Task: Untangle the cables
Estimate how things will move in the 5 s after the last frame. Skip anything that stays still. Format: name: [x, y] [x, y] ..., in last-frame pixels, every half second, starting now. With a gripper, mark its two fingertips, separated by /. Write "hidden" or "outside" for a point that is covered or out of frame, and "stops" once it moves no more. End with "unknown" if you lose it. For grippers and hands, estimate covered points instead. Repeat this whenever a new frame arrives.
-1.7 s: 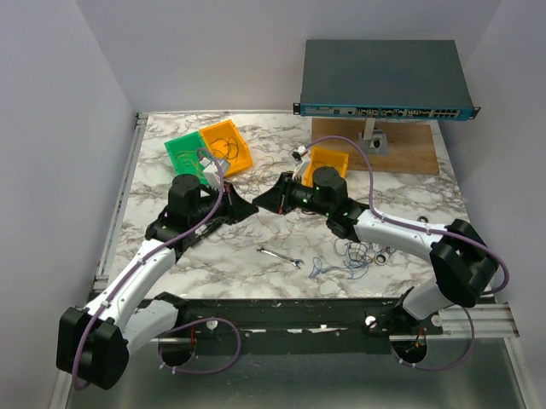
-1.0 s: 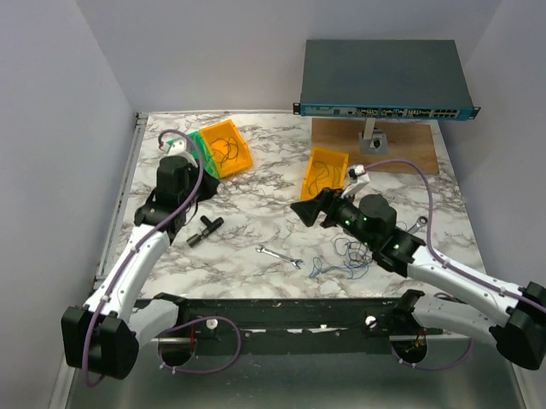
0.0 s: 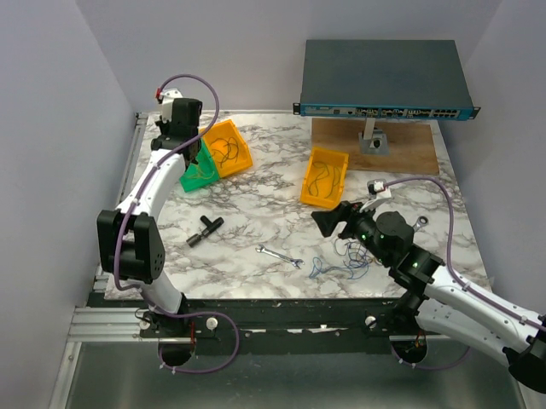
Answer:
thin yellow cable: [369, 251] [369, 251] [369, 251] [369, 251] [369, 251] [369, 251] [369, 251] [369, 251] [364, 246] [354, 236] [340, 232]
tangled blue cable bundle: [343, 262] [343, 262] [343, 262] [343, 262] [343, 262] [343, 262] [343, 262] [343, 262] [340, 259] [337, 257] [332, 258]
thin blue cable: [369, 249] [369, 249] [369, 249] [369, 249] [369, 249] [369, 249] [369, 249] [369, 249] [364, 245] [352, 235] [340, 232]
thin dark purple cable: [370, 249] [370, 249] [370, 249] [370, 249] [370, 249] [370, 249] [370, 249] [370, 249] [366, 245] [354, 235] [341, 232]
robot's left gripper: [170, 142]/[170, 142] [192, 159]/[192, 159] [201, 181]/[201, 181] [195, 170]/[205, 170] [189, 154]/[207, 153] [201, 171]/[224, 170] [254, 197]/[282, 207] [282, 219]/[303, 238] [288, 215]/[307, 236] [291, 218]/[306, 242] [305, 220]/[316, 242]
robot's right gripper: [313, 212]/[335, 208] [312, 211]/[334, 208] [311, 212]/[333, 208] [312, 211]/[334, 207] [313, 211]/[335, 207] [312, 212]/[336, 211] [351, 212]/[375, 222] [358, 226]/[377, 236] [356, 233]/[357, 233] [327, 199]/[327, 199] [319, 195]/[319, 196]

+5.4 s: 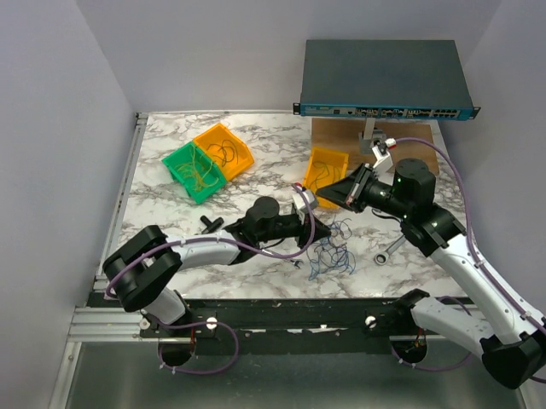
thin yellow cable: [334, 230] [329, 229] [324, 229] [320, 228] [291, 213] [270, 208] [273, 211] [275, 211] [258, 210] [245, 214] [250, 210]
thin blue cable: [335, 230] [331, 230] [327, 230] [323, 230] [355, 224] [370, 229] [331, 240] [333, 242] [350, 235] [375, 244] [356, 240]
thin dark purple cable: [336, 230] [332, 230] [328, 230] [323, 230] [357, 227] [372, 232] [334, 243] [335, 245] [356, 239] [376, 242] [354, 237]
robot's left gripper: [330, 230]/[332, 233] [318, 223]/[318, 223] [319, 227]/[319, 227] [317, 227]/[317, 227] [269, 202]/[269, 202] [237, 197]/[238, 197] [250, 201]/[251, 201] [253, 201]/[253, 201] [225, 195]/[225, 195] [208, 198]/[209, 198] [220, 196]/[220, 195]
robot's right gripper: [317, 192]/[318, 192] [341, 198]/[359, 205] [316, 240]/[332, 238] [319, 237]/[320, 236] [374, 230]/[374, 230] [418, 227]/[419, 228] [380, 211]/[400, 227] [332, 234]/[353, 237] [367, 230]/[367, 230] [413, 232]/[413, 233] [428, 221]/[437, 240]

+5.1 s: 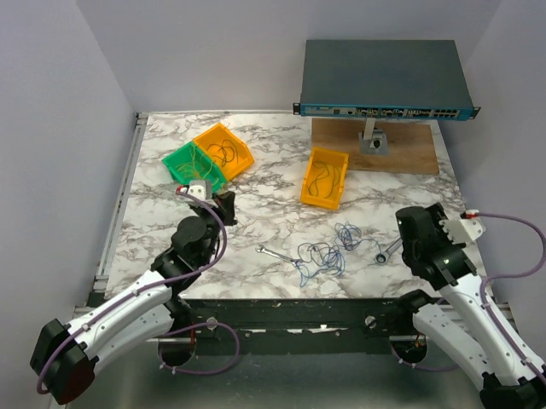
thin yellow cable: [252, 210] [266, 170] [270, 136] [296, 179] [313, 204] [315, 210] [309, 209] [304, 200] [310, 205] [292, 186] [273, 184]
thin blue cable: [352, 239] [346, 229] [334, 239] [309, 228] [305, 229] [307, 232] [305, 229] [303, 227] [316, 229] [338, 223] [367, 227]
thin dark purple cable: [349, 236] [341, 226] [329, 236] [308, 227] [305, 228] [307, 230] [305, 228] [303, 226] [316, 226] [338, 221] [370, 223]
robot's left gripper: [232, 191]/[233, 191] [271, 157]/[272, 157] [286, 146]/[286, 146] [288, 185]/[288, 185] [304, 203]/[306, 206] [309, 201]/[314, 210] [314, 199]/[314, 200] [310, 196]/[310, 196] [319, 190]/[319, 190] [267, 149]/[267, 149] [266, 164]/[266, 164]
robot's right gripper: [418, 213]/[433, 235] [331, 210]/[348, 207] [312, 207]/[321, 200] [323, 183]/[323, 183] [317, 187]/[318, 187] [315, 191]/[315, 191] [316, 195]/[322, 189] [319, 227]/[330, 216] [314, 228]/[317, 225] [349, 223]/[350, 223] [376, 224]/[376, 225]

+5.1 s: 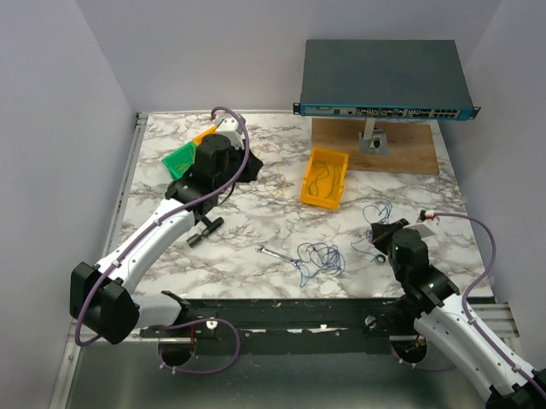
thin yellow cable: [269, 183] [205, 175] stops
thin blue cable: [373, 228] [371, 228] [370, 227] [370, 225] [369, 223] [369, 222] [359, 215] [339, 210] [319, 209] [307, 216] [301, 229]
thin dark purple cable: [377, 223] [375, 223] [374, 222] [373, 220] [372, 217] [372, 216] [360, 209] [339, 203] [317, 201] [305, 210] [300, 225]
robot's left gripper: [260, 161]/[260, 161] [193, 150]/[194, 149] [181, 165]/[181, 165] [186, 182]/[187, 182] [193, 183]/[206, 186] [187, 169]/[215, 169] [208, 197]/[236, 191] [258, 199]/[277, 211] [273, 191]/[285, 206] [302, 205]/[303, 206] [302, 214]/[302, 214]
robot's right gripper: [375, 225]/[376, 225] [373, 225]/[374, 226] [373, 221]/[373, 221] [371, 221]/[372, 221] [371, 221]/[371, 221] [372, 218]/[372, 219] [359, 221]/[359, 221] [334, 190]/[334, 189] [314, 205]/[314, 205] [311, 214]/[314, 211] [319, 230]/[333, 225]

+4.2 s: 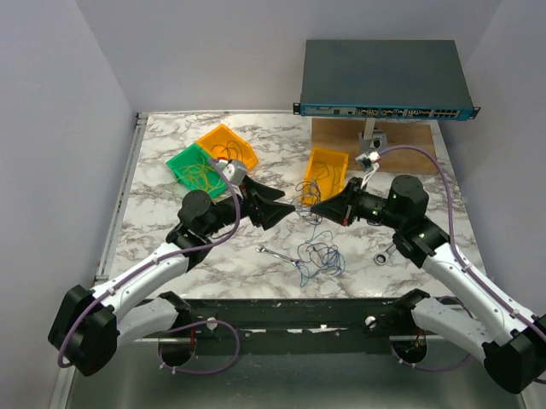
thin blue cable: [311, 209] [304, 222] [298, 234] [295, 240] [296, 235] [301, 231] [298, 217] [272, 216] [277, 215] [293, 224] [304, 227]
thin dark purple cable: [308, 200] [303, 216] [298, 232] [295, 239] [296, 236] [303, 234] [333, 221] [388, 218] [380, 211] [345, 194] [321, 179]
robot's left gripper: [285, 193]/[294, 206] [302, 207]/[302, 207] [303, 213]/[303, 213] [306, 205]/[306, 205] [308, 200]/[308, 200] [307, 196]/[307, 196] [226, 179]/[227, 179] [193, 192]/[193, 192] [225, 185]/[226, 185] [284, 205]/[285, 205] [289, 201]/[295, 210]
robot's right gripper: [312, 207]/[313, 207] [313, 218]/[324, 212] [316, 242]/[329, 237] [310, 246]/[317, 240] [302, 246]/[307, 240] [302, 238]/[302, 238] [364, 214]/[364, 215] [429, 210]/[429, 210] [419, 203]/[420, 203] [355, 178]/[355, 178] [330, 161]/[330, 161]

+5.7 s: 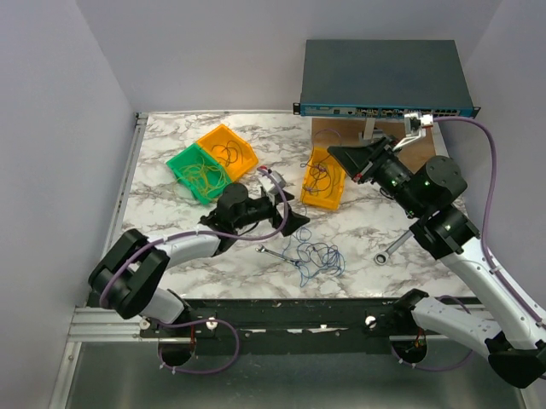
thin blue cable: [301, 232] [300, 232] [296, 228] [272, 215] [271, 216] [282, 228] [287, 228] [285, 218] [290, 184] [306, 172] [317, 175]
thin dark purple cable: [319, 169] [320, 169] [334, 181] [429, 206] [382, 221] [357, 234] stops
robot's left gripper: [295, 197]/[310, 218] [310, 209]/[312, 211] [298, 206]/[298, 206] [266, 195]/[266, 195] [263, 198]/[264, 198] [249, 211]/[274, 219] [269, 219]/[271, 219] [268, 209]/[268, 209] [279, 180]/[279, 180] [294, 152]/[295, 152] [310, 158]/[310, 158]
robot's right gripper: [331, 147]/[331, 147] [333, 144]/[333, 144] [373, 154]/[374, 154] [442, 190]/[443, 190] [391, 212]/[391, 213] [366, 211]/[387, 223] [364, 211]/[385, 222] [364, 210]/[384, 221] [361, 207]/[381, 217] [361, 205]/[381, 215] [378, 199]/[398, 210]

